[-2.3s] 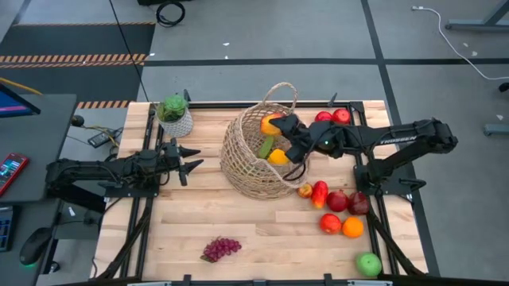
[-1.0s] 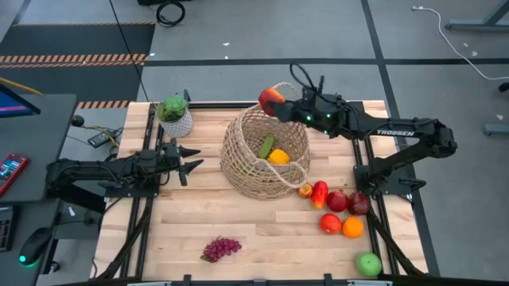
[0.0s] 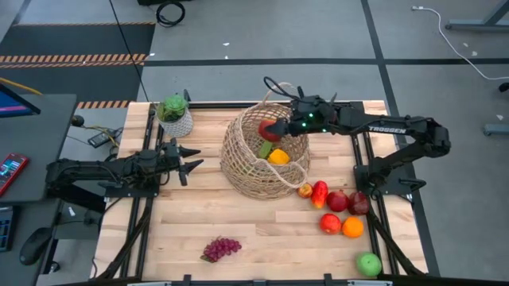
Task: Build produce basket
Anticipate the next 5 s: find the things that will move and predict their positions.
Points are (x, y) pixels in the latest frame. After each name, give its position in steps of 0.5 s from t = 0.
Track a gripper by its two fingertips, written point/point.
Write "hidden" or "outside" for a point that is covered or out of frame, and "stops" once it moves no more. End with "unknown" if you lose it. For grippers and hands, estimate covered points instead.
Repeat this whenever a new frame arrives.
red-yellow mango: (270, 130) (261, 140) (256, 143) stops
robot's right gripper: (265, 129)/(276, 130) (254, 138)/(265, 140) (249, 145)/(260, 139) (248, 141)/(260, 136) (249, 142)/(259, 134) (263, 131)/(270, 117) (294, 128)/(304, 110) (308, 119)/(323, 103) (320, 124)/(337, 112) (319, 118)/(336, 111) (314, 121)/(331, 113)

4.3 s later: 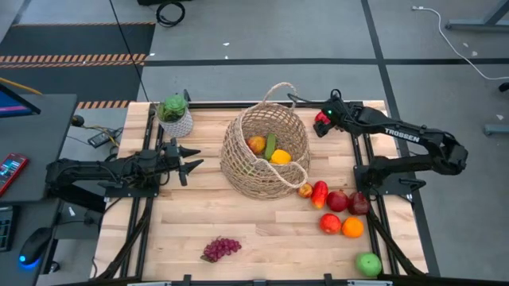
red apple: (324, 120) (323, 120) (322, 121) (322, 123) (324, 126) (326, 128) (328, 131) (325, 134) (318, 135) (304, 128) (286, 127)
robot's right gripper: (319, 122)/(336, 112) (316, 117)/(333, 110) (313, 120)/(329, 112) (313, 122)/(329, 115) (313, 128)/(329, 122) (314, 126)/(330, 121) (318, 130)/(334, 125) (318, 130)/(332, 126) (312, 134)/(321, 129) (304, 124)/(306, 115) (284, 134)/(288, 113)

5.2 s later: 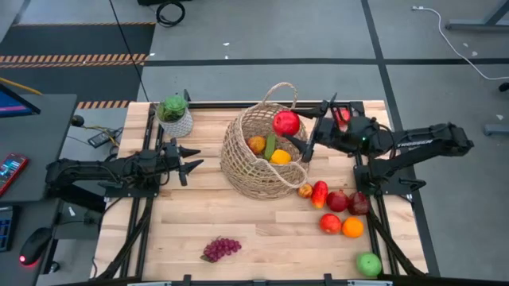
red apple: (286, 124) (285, 126) (274, 128) (277, 124) (275, 125) (270, 133) (271, 141) (270, 143) (280, 144) (284, 144) (284, 144)
robot's right gripper: (282, 134)/(290, 111) (277, 135)/(291, 115) (265, 138)/(275, 121) (269, 130)/(282, 114) (266, 133)/(276, 115) (261, 141)/(269, 124) (264, 147)/(271, 133) (266, 149)/(274, 134) (277, 141)/(286, 125) (307, 128)/(322, 115) (324, 127)/(341, 121)

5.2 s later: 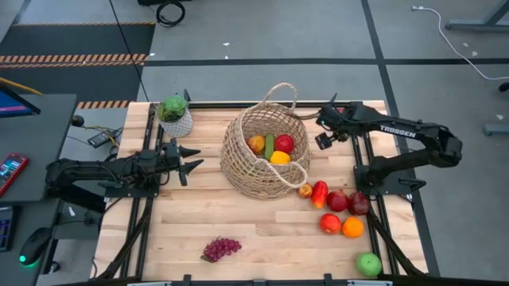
elongated red-orange pepper: (320, 195) (320, 195) (320, 195) (320, 195) (320, 195) (314, 198) (301, 211) (299, 215) (303, 210) (310, 203) (312, 210)
small red-yellow apple: (305, 190) (305, 190) (305, 190) (305, 190) (305, 190) (299, 193) (270, 207) (253, 203) (248, 202) stops
robot's right gripper: (325, 141)/(341, 134) (321, 163)/(336, 156) (319, 185)/(333, 176) (316, 206)/(325, 193) (316, 203)/(326, 188) (311, 202)/(321, 189) (298, 215)/(306, 201) (293, 222)/(300, 206) (296, 221)/(302, 207) (309, 207)/(314, 194) (309, 219)/(307, 202)

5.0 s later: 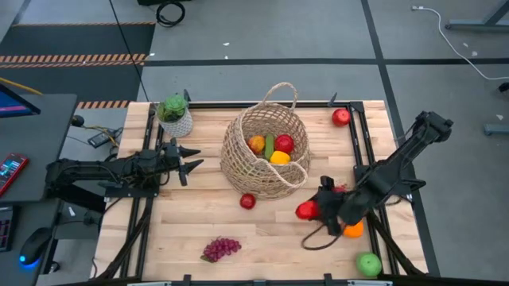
elongated red-orange pepper: (312, 210) (316, 193) (307, 174) (299, 152) (291, 138) (284, 131) (284, 125) (282, 122) (271, 126) stops
robot's right gripper: (309, 219)/(307, 202) (320, 205)/(312, 187) (305, 190)/(301, 171) (292, 162)/(295, 144) (282, 144)/(292, 128) (277, 134)/(282, 122) (278, 129)/(284, 116) (278, 126)/(281, 113) (268, 133)/(268, 119) (263, 138)/(263, 124) (265, 134)/(266, 119)

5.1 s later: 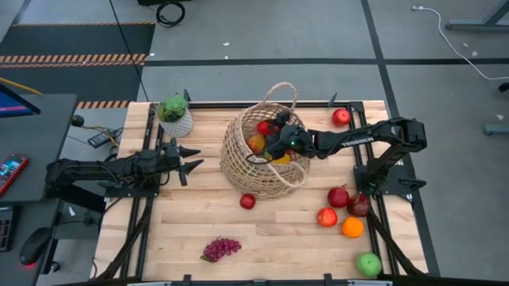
robot's right gripper: (264, 135)/(266, 120) (263, 138)/(265, 121) (267, 112)/(277, 98) (278, 125)/(297, 106) (261, 182)/(268, 157) (247, 219)/(251, 194) (283, 246)/(276, 221) (293, 234)/(292, 211) (307, 234)/(300, 212) (327, 215)/(314, 194) (335, 205)/(322, 185)

